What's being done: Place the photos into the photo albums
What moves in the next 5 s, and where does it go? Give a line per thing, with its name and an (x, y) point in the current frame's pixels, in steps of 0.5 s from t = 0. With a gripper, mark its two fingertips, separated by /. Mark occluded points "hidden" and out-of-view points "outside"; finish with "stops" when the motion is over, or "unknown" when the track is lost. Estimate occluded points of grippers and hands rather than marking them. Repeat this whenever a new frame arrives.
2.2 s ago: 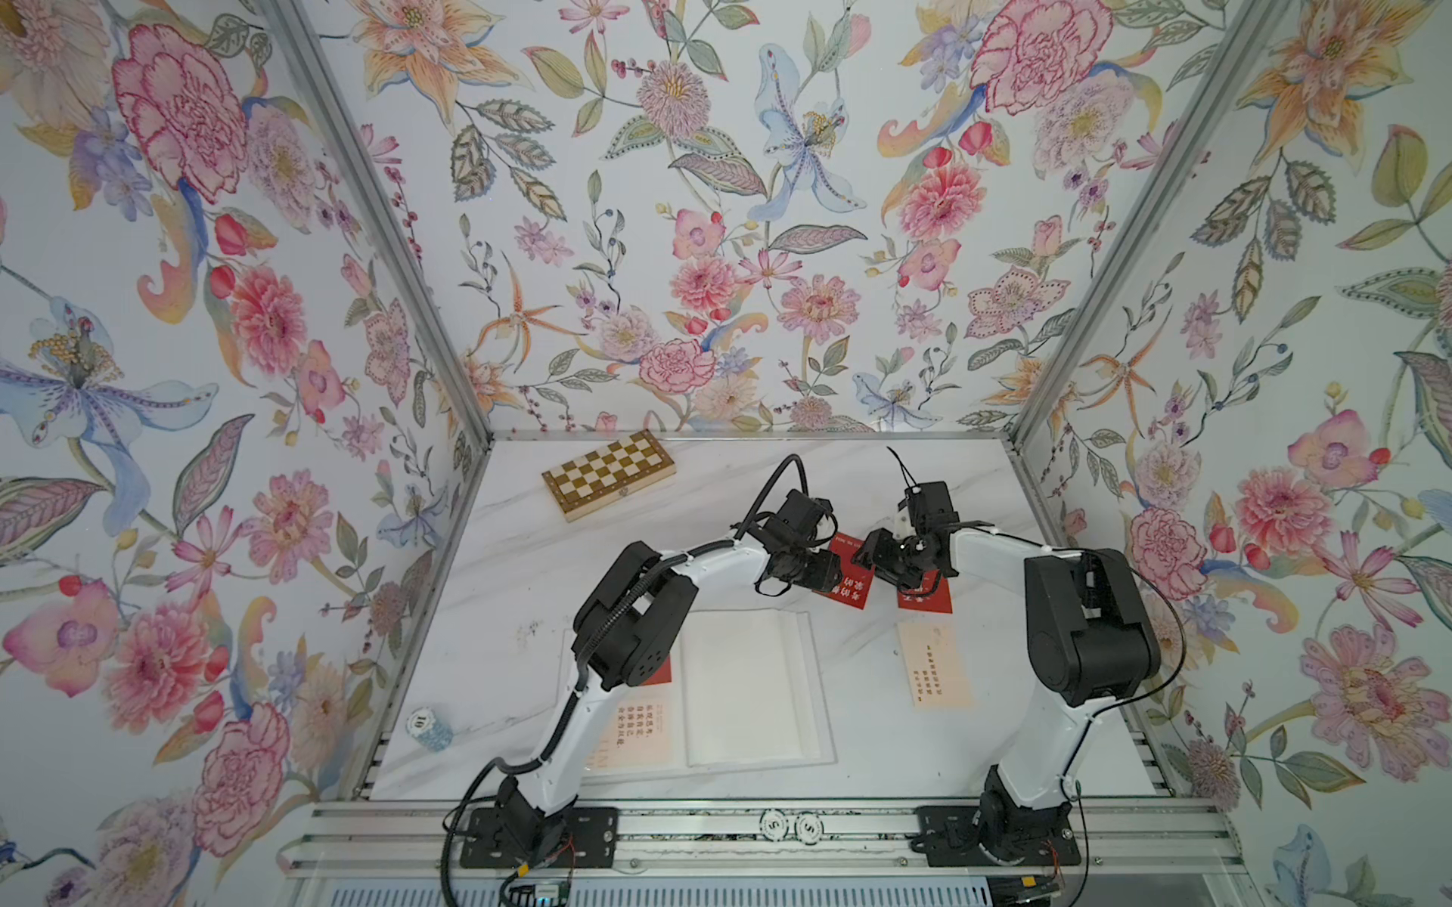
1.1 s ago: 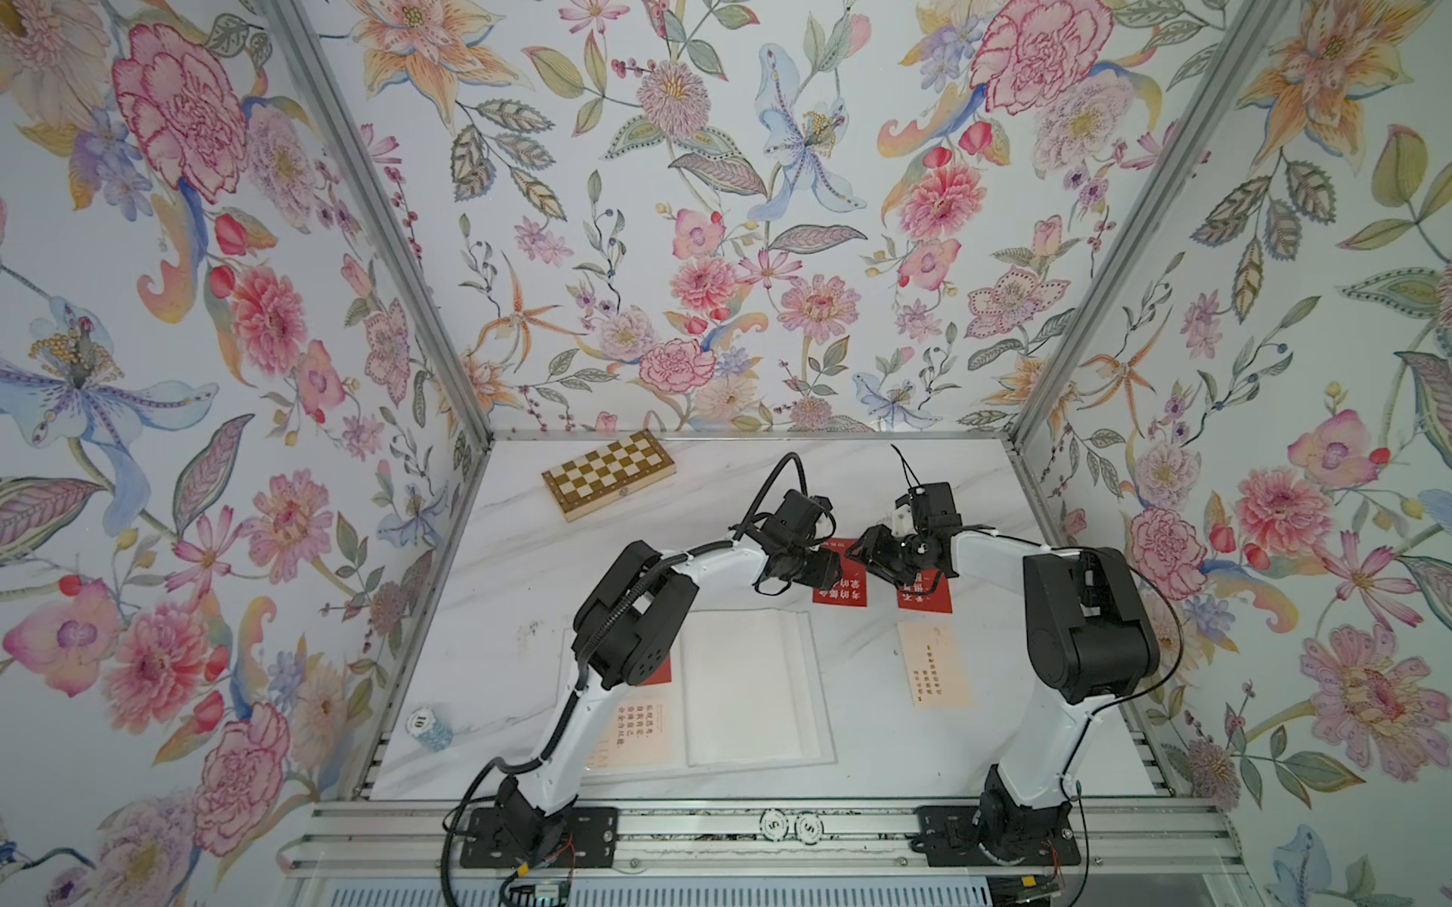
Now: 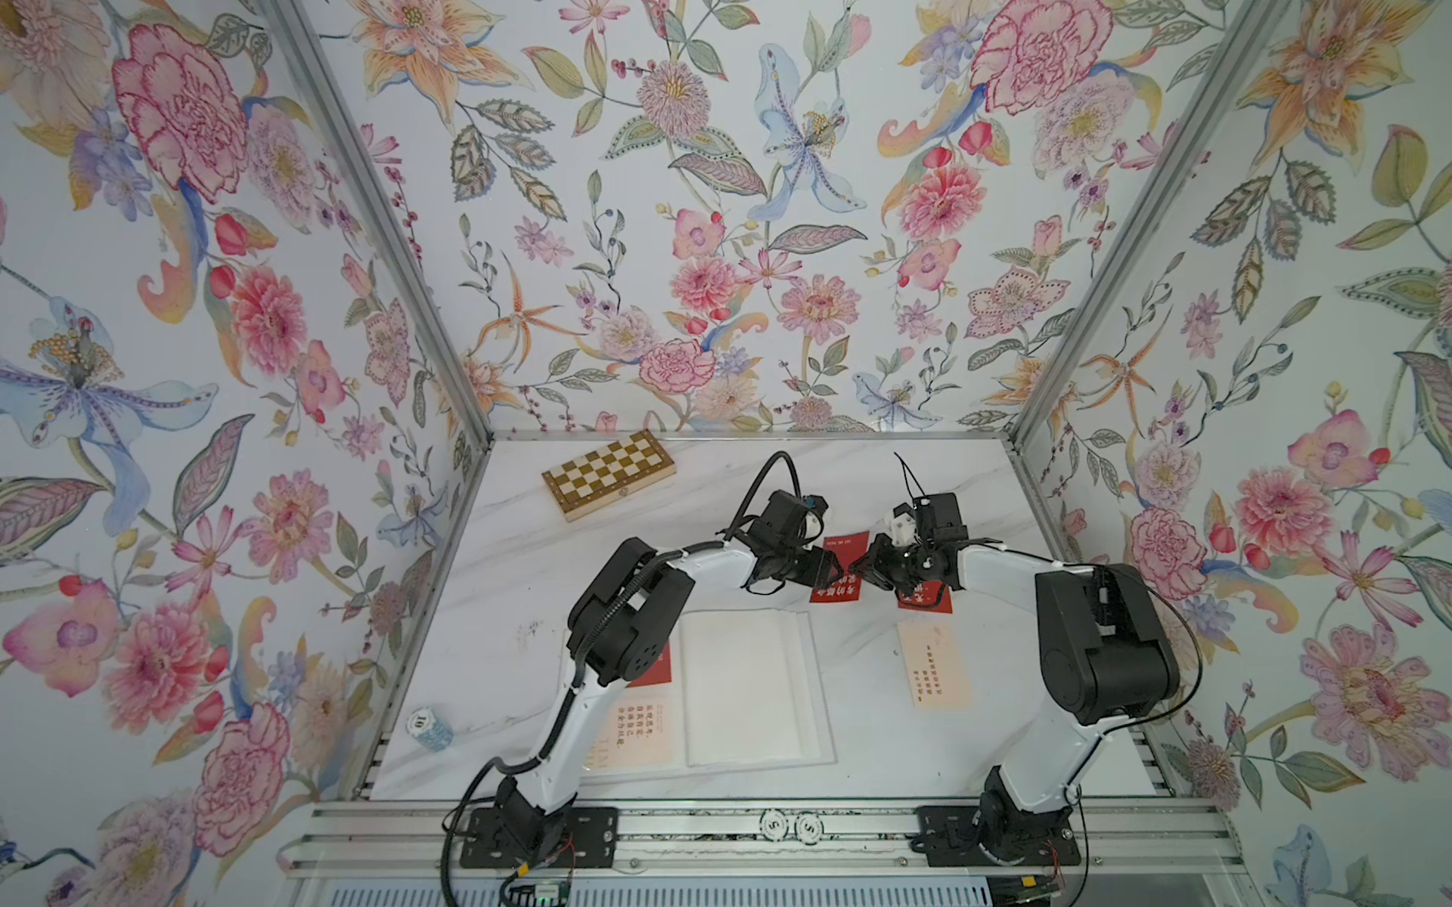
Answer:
clear plastic album page: (746, 687) (746, 687) (746, 687) (746, 687) (746, 687) (745, 686) (740, 682) (733, 678) (719, 676) (695, 678) (644, 691)
robot's left gripper: (821, 568)/(843, 575) (812, 570)/(837, 577) (797, 577)/(824, 584) (769, 603)/(800, 614) (740, 641)/(771, 652) (707, 653)/(739, 663) (692, 651)/(724, 660) (681, 659)/(713, 667) (674, 666)/(707, 674) (622, 603)/(661, 606) (581, 579)/(622, 577)
robot's right gripper: (849, 568)/(851, 570) (850, 568)/(851, 568) (856, 566)/(870, 576) (850, 578)/(872, 586) (807, 608)/(829, 612) (767, 641)/(789, 643) (742, 646)/(764, 648) (740, 649)/(762, 651) (721, 645)/(731, 646) (691, 644)/(694, 644) (596, 655)/(614, 654)

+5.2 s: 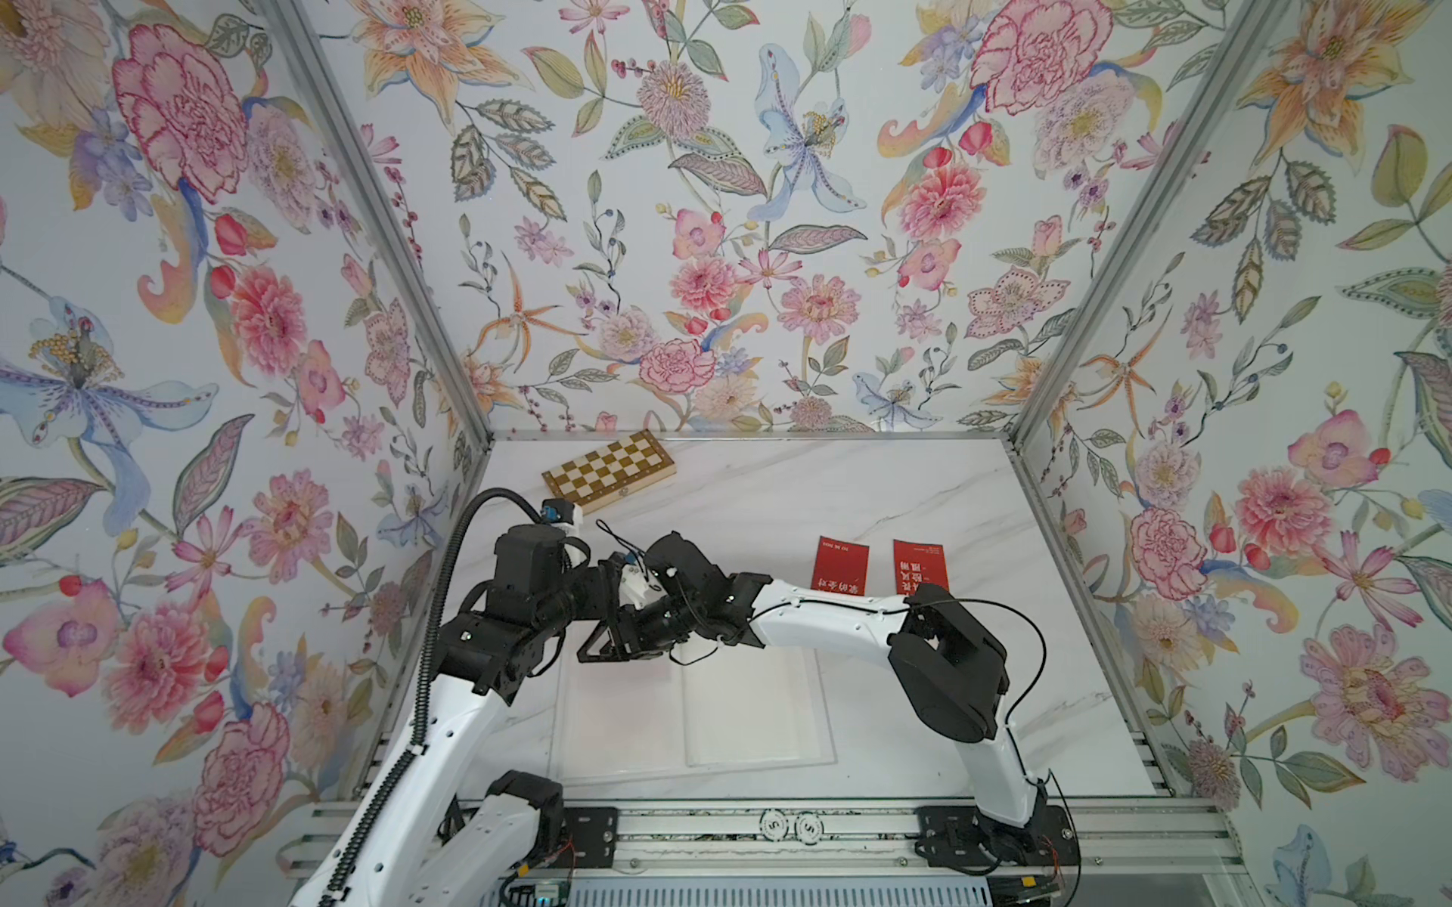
robot's left gripper: (578, 573)/(620, 571) (620, 571)/(659, 573) (738, 541)/(774, 550) (791, 552)/(822, 562) (803, 571)/(831, 579) (804, 577)/(831, 584) (811, 579)/(834, 585) (812, 580)/(832, 585) (811, 580)/(831, 586) (810, 582)/(829, 586) (800, 582)/(826, 588)
robot's right gripper: (580, 656)/(601, 654) (680, 627)/(701, 629) (801, 583)/(824, 594) (857, 583)/(879, 596) (857, 587)/(879, 600) (850, 579)/(871, 592) (844, 575)/(861, 586) (846, 571)/(859, 580) (843, 561)/(852, 569) (833, 568)/(838, 572) (841, 578)/(842, 578)

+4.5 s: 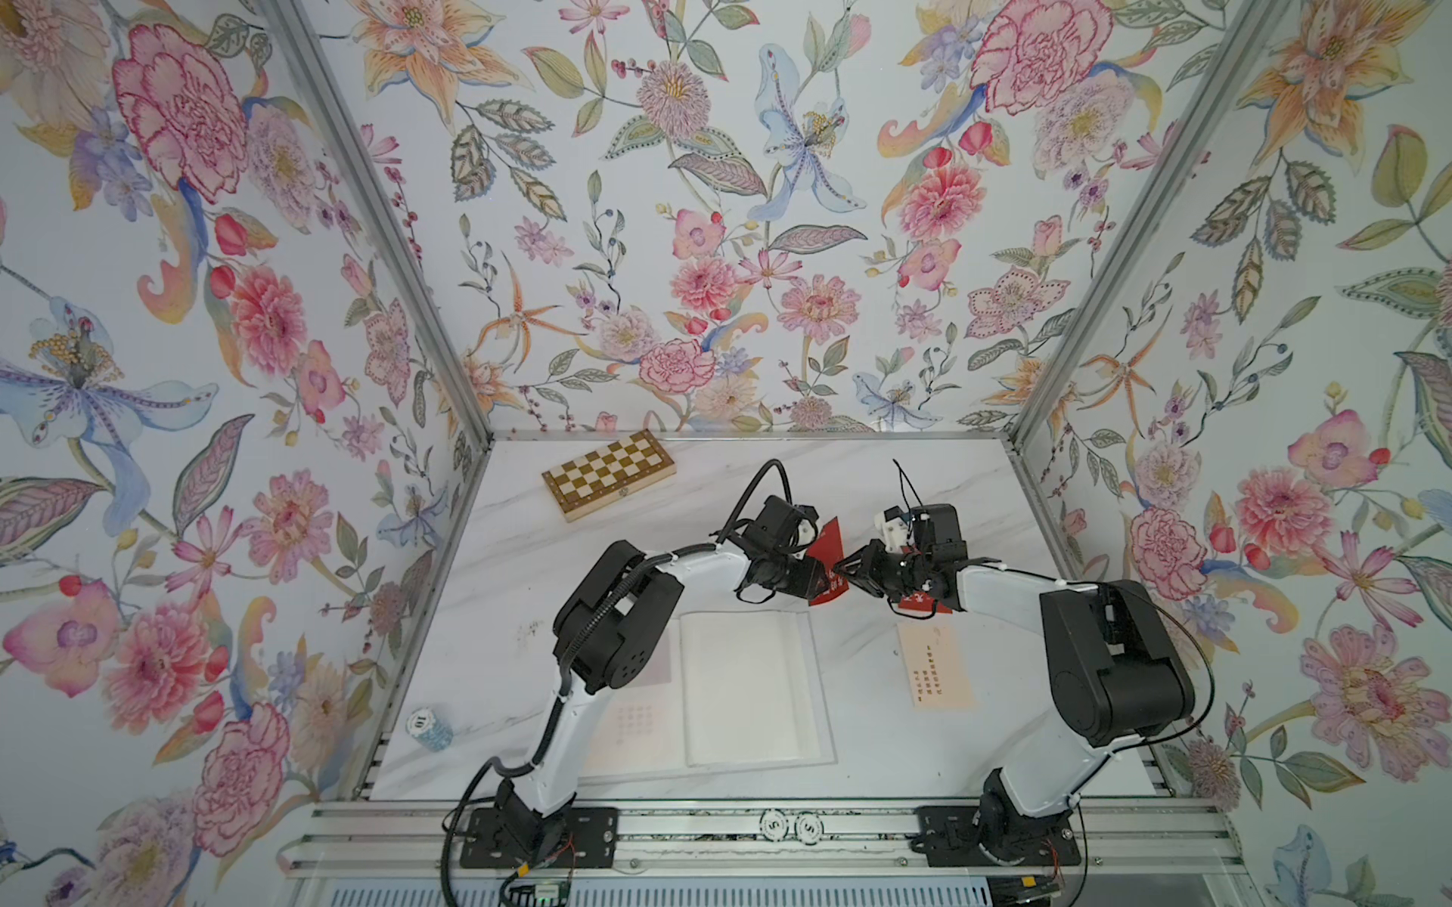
red photo card: (826, 562) (828, 567) (830, 558) (796, 588) (775, 609) (771, 617) (760, 599) (748, 580) (743, 575) (737, 570) (726, 566)
robot's left gripper: (810, 582)/(829, 586) (800, 582)/(826, 588) (758, 557)/(787, 558) (743, 580)/(767, 582) (747, 587)/(763, 590) (752, 588)/(757, 589) (753, 586)/(753, 586) (728, 554)/(728, 554) (721, 550)/(722, 550) (718, 550)/(718, 550) (708, 559)/(709, 559)
robot's right gripper: (833, 568)/(838, 572) (841, 578)/(842, 578) (848, 571)/(848, 572) (804, 613)/(804, 613) (797, 618)/(797, 618) (793, 630)/(793, 630) (788, 625)/(797, 629) (787, 628)/(800, 635) (764, 613)/(775, 623) (751, 594)/(753, 599) (751, 583)/(751, 583)

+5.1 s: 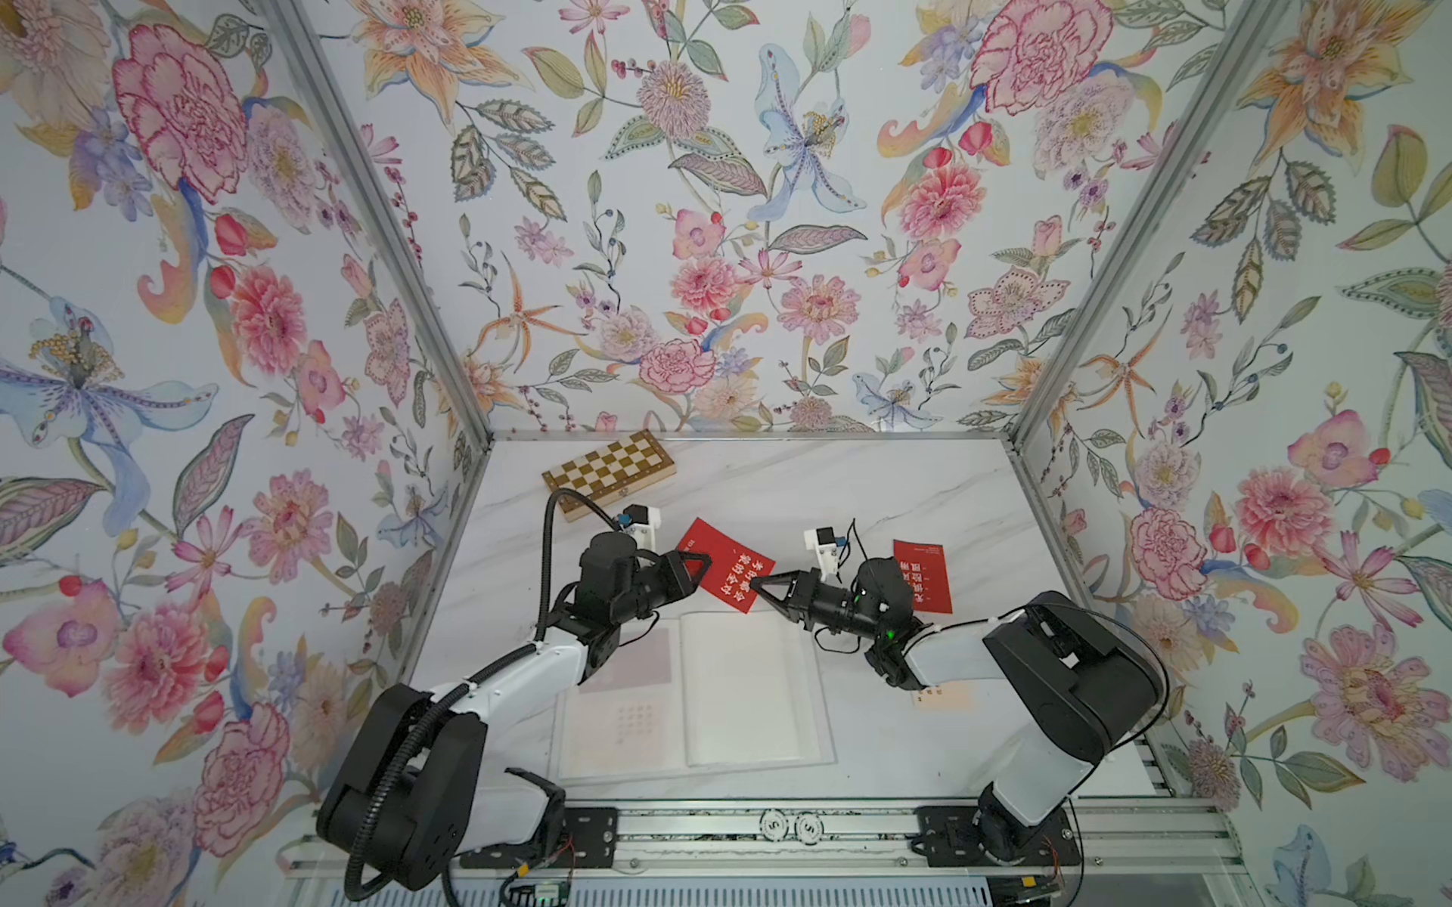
red photo card: (724, 565) (731, 574) (717, 646) (715, 644) (712, 641) (710, 637) (710, 646) (710, 654) (706, 656) (684, 656) (657, 658)
robot's left gripper: (702, 563)/(711, 560) (635, 591)/(670, 582) (617, 632)/(655, 625) (610, 645)/(649, 638) (599, 654)/(638, 646) (590, 652)/(629, 642) (587, 652)/(626, 642) stops
robot's right gripper: (751, 583)/(751, 583) (759, 586)/(759, 586) (742, 647)/(742, 647) (738, 640)/(739, 640) (730, 638)/(730, 638) (721, 638)/(722, 638) (718, 640)/(719, 640) (726, 644)/(726, 644) (744, 655)/(745, 655) (723, 655)/(724, 655) (672, 659)/(682, 657)

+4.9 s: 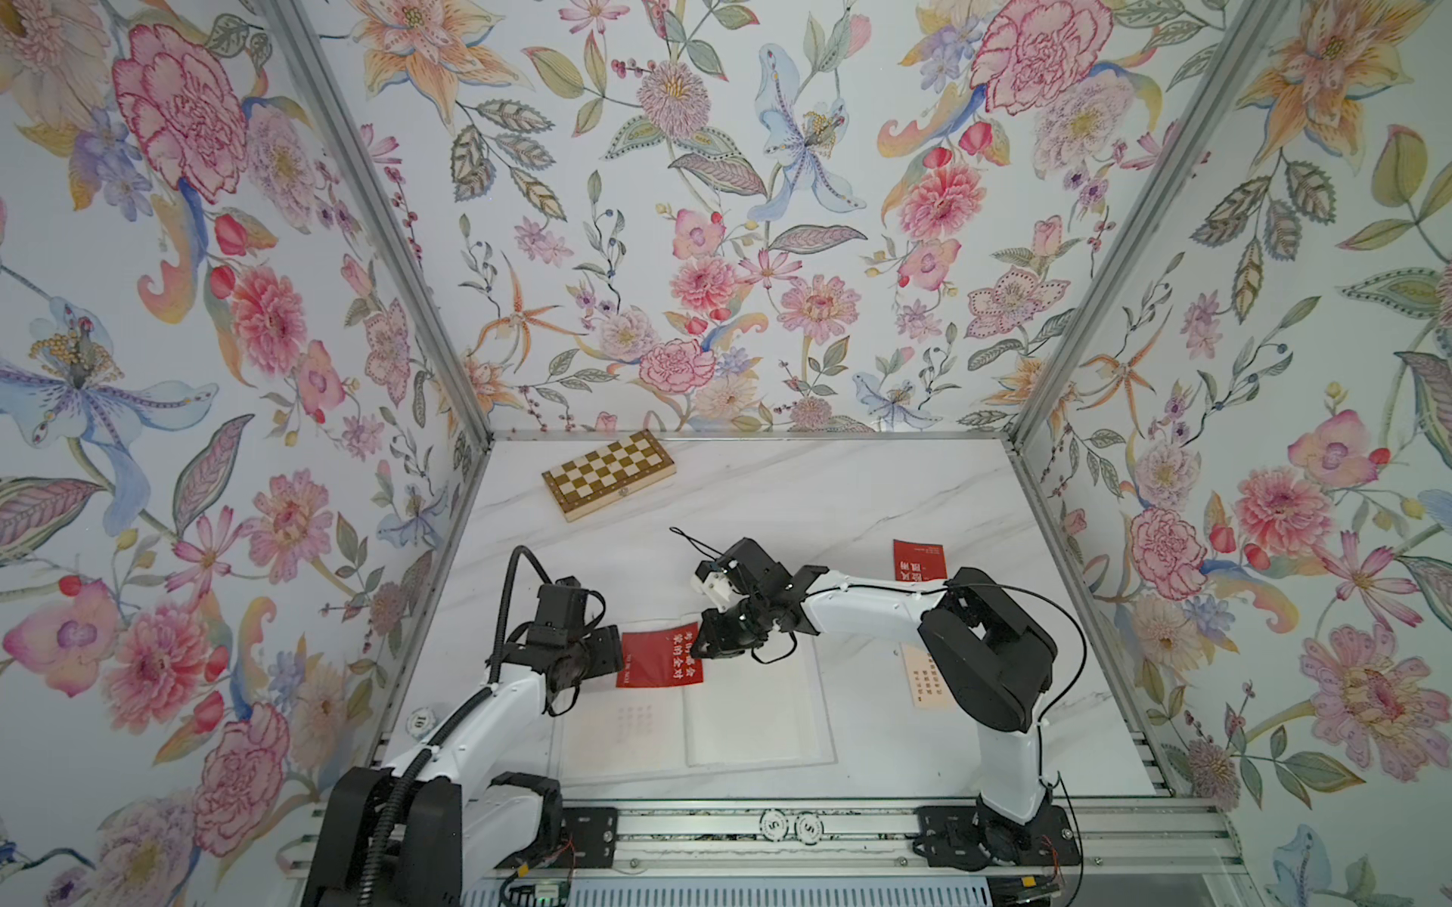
red photo card: (660, 658) (649, 658) (641, 659) (625, 662) stops
robot's left gripper: (579, 656)/(619, 647) (576, 658)/(616, 647) (570, 658)/(610, 646) (571, 657)/(610, 644) (571, 652)/(610, 641) (622, 613)/(662, 613) (729, 592)/(767, 604) (823, 620)/(858, 638) (841, 634)/(877, 652) stops
robot's right gripper: (691, 654)/(693, 654) (674, 661)/(690, 658) (666, 659)/(682, 656) (650, 662)/(666, 660) (661, 654)/(682, 653) (730, 636)/(751, 637) (859, 610)/(884, 621) (925, 633)/(968, 664) (931, 634)/(973, 666) (903, 629)/(944, 656) (891, 646)/(932, 672)

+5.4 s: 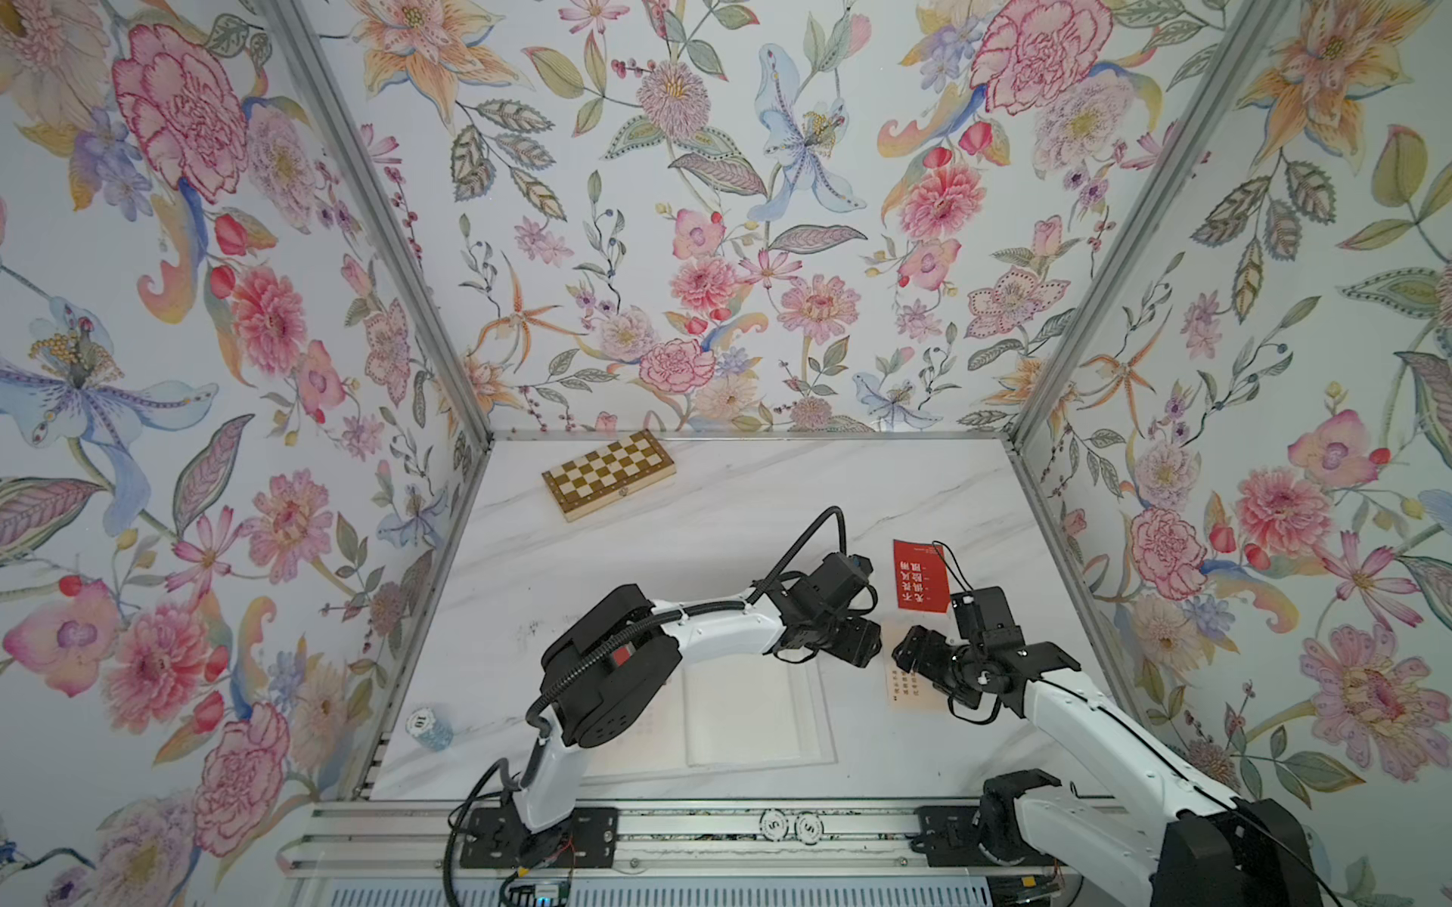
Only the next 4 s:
peach photo card: (914, 669) (914, 669) (909, 668) (900, 666) stops
robot's right gripper: (895, 654)/(937, 679) (918, 654)/(961, 680) (895, 647)/(936, 668) (897, 654)/(932, 674) (907, 664)/(927, 675) (898, 665)/(915, 675) (892, 661)/(907, 671) (897, 660)/(921, 677) (894, 652)/(919, 668)

